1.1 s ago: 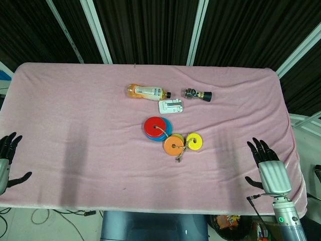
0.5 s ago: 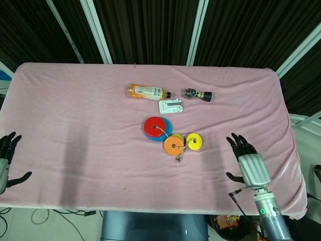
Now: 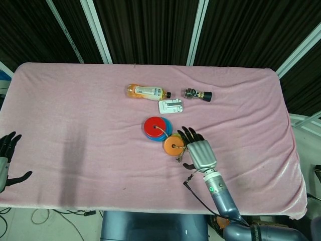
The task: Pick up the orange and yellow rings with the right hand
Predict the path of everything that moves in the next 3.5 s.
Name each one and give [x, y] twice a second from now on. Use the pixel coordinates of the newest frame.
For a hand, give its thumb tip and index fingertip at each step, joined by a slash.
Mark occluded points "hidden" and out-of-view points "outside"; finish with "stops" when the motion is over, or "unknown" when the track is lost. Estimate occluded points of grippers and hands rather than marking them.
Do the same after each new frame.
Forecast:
orange ring: [174, 146] [174, 146] [173, 146] [174, 145] [173, 145] [169, 136] [170, 123] [172, 114]
yellow ring: hidden [194, 142] [194, 142] [194, 142] [194, 142] hidden [178, 145] [173, 139]
red ring: [155, 127] [155, 127] [155, 127] [154, 127] [154, 127] [159, 132] [166, 141] [172, 132]
blue ring: [159, 129] [159, 129] [159, 129] [159, 129] [159, 129] [159, 132] [168, 144] [174, 136]
lime green ring: [177, 141] hidden hidden hidden hidden hidden [177, 153] [169, 146]
right robot hand: [183, 164]/[178, 131] [167, 160]/[161, 129] [168, 158]/[164, 129] [168, 154]/[164, 133] [166, 153]/[164, 135] [163, 145]/[159, 126] [165, 133]/[162, 111] [167, 125]/[164, 101]

